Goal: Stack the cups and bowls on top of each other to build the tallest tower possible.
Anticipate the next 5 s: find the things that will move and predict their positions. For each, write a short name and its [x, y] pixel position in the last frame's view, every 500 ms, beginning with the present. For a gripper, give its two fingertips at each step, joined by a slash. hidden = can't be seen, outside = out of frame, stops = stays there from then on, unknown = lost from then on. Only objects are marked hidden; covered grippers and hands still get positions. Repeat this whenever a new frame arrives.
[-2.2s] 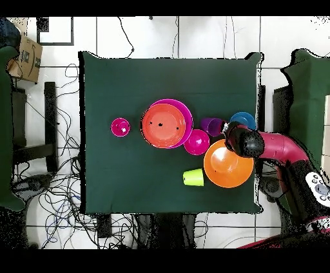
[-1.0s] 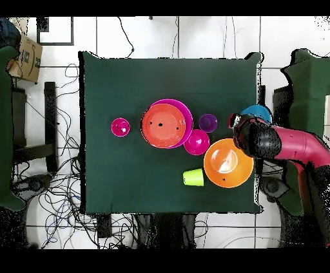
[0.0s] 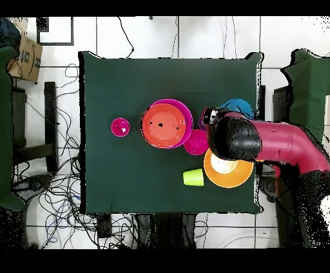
small blue bowl: [237, 116] [212, 111] [193, 114] [185, 119] [180, 124] [175, 128] [173, 130] [172, 133] [169, 133] [170, 131] [171, 130]
gripper: [217, 110]/[217, 110] [191, 107]/[191, 107] [173, 110]/[173, 110] [170, 116]/[170, 116] [165, 121]/[165, 121] [162, 123]/[162, 123] [161, 125]/[161, 125] [158, 128]/[158, 128] [155, 129]/[155, 129] [157, 128]/[157, 128] [158, 126]/[158, 126]

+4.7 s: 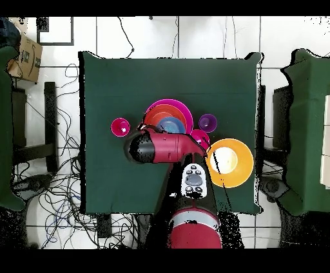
gripper: [158, 127]/[158, 127] [158, 126]/[158, 126] [158, 126]/[158, 126] [156, 124]/[156, 124] [154, 123]/[157, 124] [152, 122]/[161, 126] [154, 121]/[164, 125] [155, 117]/[164, 121] [155, 107]/[165, 111] [157, 104]/[167, 109] [170, 103]/[180, 110]

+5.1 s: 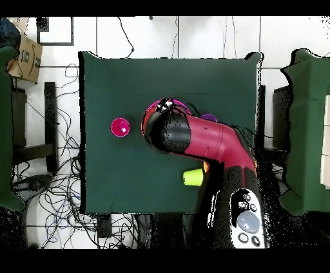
gripper: [174, 103]/[184, 110] [189, 106]/[199, 113] [200, 121]/[210, 128] [203, 133]/[213, 139] [202, 135]/[211, 140] [198, 139]/[208, 144] [197, 144]/[207, 147] [201, 149]/[211, 152] [199, 151]/[209, 153] [192, 155]/[201, 156] [189, 158]/[199, 158]

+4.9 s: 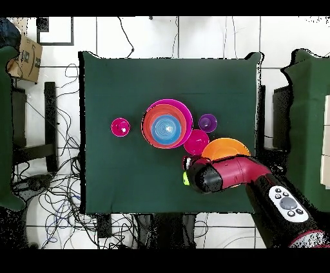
large orange bowl: [226, 161] [230, 161] [233, 164] [233, 164] [233, 164] [232, 162] [230, 162] [229, 163] [230, 163] [233, 158] [235, 156]
gripper: [189, 157]/[198, 158] [192, 156]/[201, 157] [200, 155]/[210, 156] [203, 154]/[212, 156] [206, 155]/[216, 157] [209, 159]/[219, 161] [205, 165]/[215, 165] [201, 170]/[211, 170] [203, 170]/[212, 170] [206, 169]/[215, 169] [212, 167]/[222, 168]

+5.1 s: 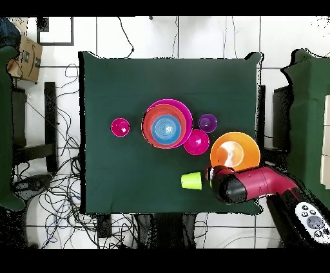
large orange bowl: [235, 156] [235, 156] [236, 159] [239, 162] [239, 162] [239, 162] [240, 161] [240, 158] [236, 154] [232, 157] [225, 161]
gripper: [212, 167]/[221, 168] [211, 166]/[221, 166] [209, 162]/[217, 162] [213, 159]/[218, 159] [214, 159]/[218, 159] [214, 158]/[218, 159] [214, 157]/[218, 157] [220, 151]/[220, 151] [215, 149]/[215, 149] [208, 151]/[208, 151] [200, 156]/[200, 156]

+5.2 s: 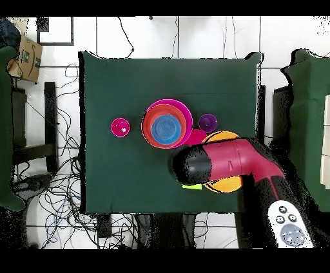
large orange bowl: [223, 162] [210, 156] [195, 148] [187, 141] [191, 137] [193, 134] [191, 132] [188, 130] [188, 128] [188, 125] [190, 120]
gripper: [198, 158]/[198, 158] [186, 157]/[186, 157] [168, 142]/[168, 142] [162, 132]/[162, 132] [168, 128]/[168, 128] [170, 125]/[170, 125] [166, 123]/[166, 123] [164, 123]/[164, 123] [163, 122]/[163, 122] [162, 115]/[162, 115] [164, 109]/[164, 109]

